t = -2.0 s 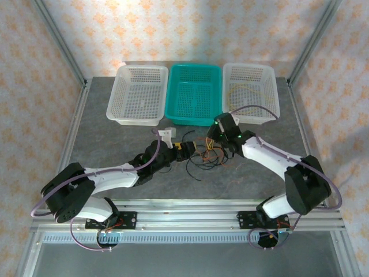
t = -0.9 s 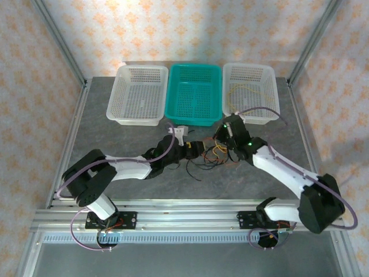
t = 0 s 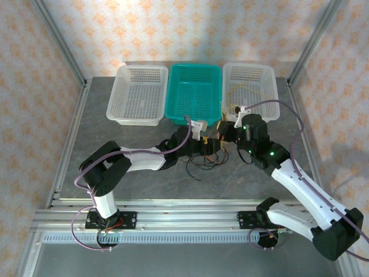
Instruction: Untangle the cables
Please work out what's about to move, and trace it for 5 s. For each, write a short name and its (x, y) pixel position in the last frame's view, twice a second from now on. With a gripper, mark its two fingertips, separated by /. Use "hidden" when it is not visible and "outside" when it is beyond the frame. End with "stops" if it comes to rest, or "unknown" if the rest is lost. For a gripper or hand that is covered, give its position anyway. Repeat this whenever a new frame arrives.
yellow cable: (223, 125) (221, 123) (218, 115) (230, 98) (245, 88) (250, 90) (254, 93) (248, 96) (244, 97) stops
yellow cable: (220, 142) (218, 140) (216, 136) (217, 133) (220, 135) (220, 139) (220, 143) stops
robot's left gripper: (212, 140)/(222, 142) (216, 144)/(221, 145) (213, 141)/(213, 141) (210, 144)/(210, 144) (204, 155)/(204, 155) (205, 151)/(205, 151) (204, 144)/(204, 144) (201, 125)/(201, 125) (210, 115)/(210, 115) (212, 114)/(213, 114) (208, 116)/(209, 116)
robot's right gripper: (220, 123)/(220, 123) (217, 126)/(217, 126) (220, 121)/(220, 121) (226, 112)/(226, 112) (242, 95)/(242, 95) (244, 95)/(244, 95) (249, 95)/(249, 95) (249, 96)/(249, 96) (243, 87)/(243, 87) (237, 89)/(244, 91) (240, 84)/(246, 86)

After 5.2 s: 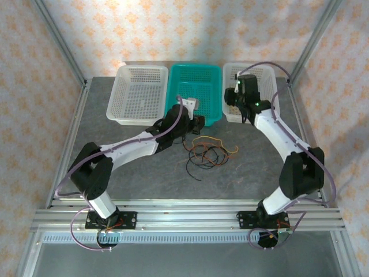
yellow cable: (217, 143) (217, 143) (217, 143) (217, 143) (217, 143) (216, 142) (217, 141) (218, 139) (220, 134) (227, 124) (241, 110)
robot's left gripper: (203, 117)/(204, 118) (196, 139)/(198, 140) (195, 142)/(197, 142) (196, 141)/(197, 142) (191, 136)/(192, 136) (192, 136)/(193, 136) (192, 138)/(193, 138) (192, 138)/(194, 137) (193, 133)/(196, 133) (205, 107)/(208, 107) (218, 100)/(222, 101)
robot's right gripper: (229, 93)/(236, 93) (220, 124)/(229, 123) (216, 140)/(228, 140) (208, 142)/(220, 138) (209, 138)/(219, 134) (210, 137)/(217, 134) (216, 137)/(217, 137) (219, 133)/(219, 133) (223, 131)/(223, 131) (234, 122)/(234, 122) (254, 110)/(254, 110)

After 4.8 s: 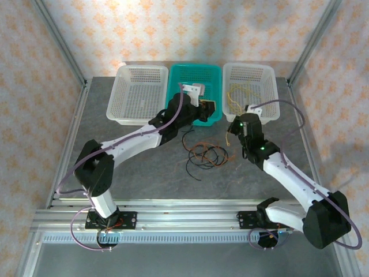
yellow cable: (232, 117) (250, 102) (247, 99) (245, 96) stops
robot's left gripper: (210, 102)/(214, 103) (223, 98)/(227, 99) (229, 86)/(234, 87) (224, 84)/(229, 84) (218, 94)/(223, 94) (205, 104)/(210, 105) (198, 132)/(203, 133) (206, 145)/(213, 148) (207, 146)/(214, 148) (208, 146)/(214, 148) (211, 143)/(220, 146)
robot's right gripper: (239, 117)/(239, 117) (257, 103)/(257, 103) (257, 90)/(257, 90) (250, 89)/(253, 93) (251, 88)/(256, 93) (235, 100)/(242, 103) (233, 122)/(240, 125) (235, 143)/(243, 146) (232, 146)/(240, 148) (236, 149)/(236, 149) (238, 135)/(238, 135)

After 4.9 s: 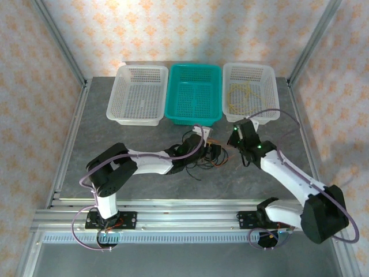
orange cable: (218, 154) (218, 149) (220, 142) (227, 129) (240, 126) (250, 133) (237, 121) (222, 128) (218, 124) (221, 125) (218, 122)
robot's left gripper: (211, 144)/(220, 146) (210, 146)/(218, 148) (206, 151)/(214, 153) (205, 151)/(213, 153) (202, 152)/(210, 153) (195, 138)/(206, 140) (180, 115)/(195, 118) (202, 103)/(214, 111) (215, 108)/(221, 114) (219, 114)/(220, 114) (212, 107)/(212, 107)
robot's right gripper: (238, 136)/(238, 136) (240, 124)/(240, 124) (245, 105)/(245, 105) (263, 87)/(263, 87) (286, 78)/(286, 78) (290, 75)/(290, 75) (262, 75)/(262, 75) (241, 73)/(241, 73) (234, 73)/(234, 73) (241, 72)/(241, 72) (233, 93)/(233, 93)

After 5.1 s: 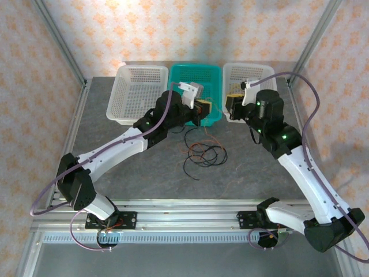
orange cable: (214, 123) (203, 97) (193, 79) (192, 81) (193, 96) (191, 102) stops
orange cable: (198, 149) (198, 149) (198, 149) (198, 149) (198, 149) (198, 149) (198, 149) (198, 149) (198, 149) (197, 149) (195, 139)
robot's left gripper: (210, 104)/(211, 104) (193, 79)/(193, 79) (188, 64)/(188, 64) (185, 66)/(185, 66) (180, 79)/(189, 79) (182, 84)/(195, 85) (172, 119)/(184, 119) (163, 136)/(173, 134) (155, 133)/(163, 129) (158, 132)/(165, 129) (159, 132)/(166, 129)
robot's right gripper: (228, 97)/(231, 96) (220, 107)/(227, 107) (220, 113)/(228, 114) (223, 110)/(231, 111) (226, 111)/(233, 112) (219, 119)/(226, 119) (213, 130)/(220, 129) (197, 148)/(203, 147) (190, 146)/(194, 145) (189, 150)/(194, 149) (191, 143)/(192, 143)

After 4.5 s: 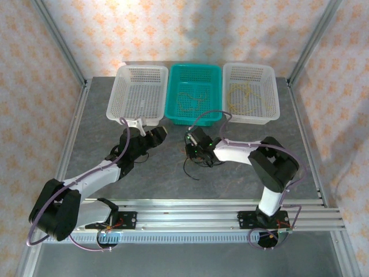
orange cable: (197, 149) (195, 140) (194, 130) (196, 123) (199, 118) (200, 105) (200, 89) (195, 90) (194, 98) (195, 101) (195, 102)
robot's left gripper: (158, 132)/(165, 129) (158, 132)/(165, 129) (168, 128)/(175, 127) (174, 124)/(182, 123) (174, 121)/(182, 120) (179, 112)/(186, 112) (178, 90)/(188, 89) (169, 84)/(182, 81) (169, 92)/(181, 89) (167, 100)/(180, 98) (172, 113)/(186, 114)
robot's right gripper: (189, 150)/(194, 149) (191, 146)/(192, 146) (195, 131)/(195, 131) (195, 122)/(195, 122) (202, 117)/(202, 117) (203, 110)/(203, 110) (205, 88)/(205, 88) (197, 82)/(197, 82) (195, 91)/(197, 91) (194, 92)/(201, 93) (194, 99)/(202, 99)

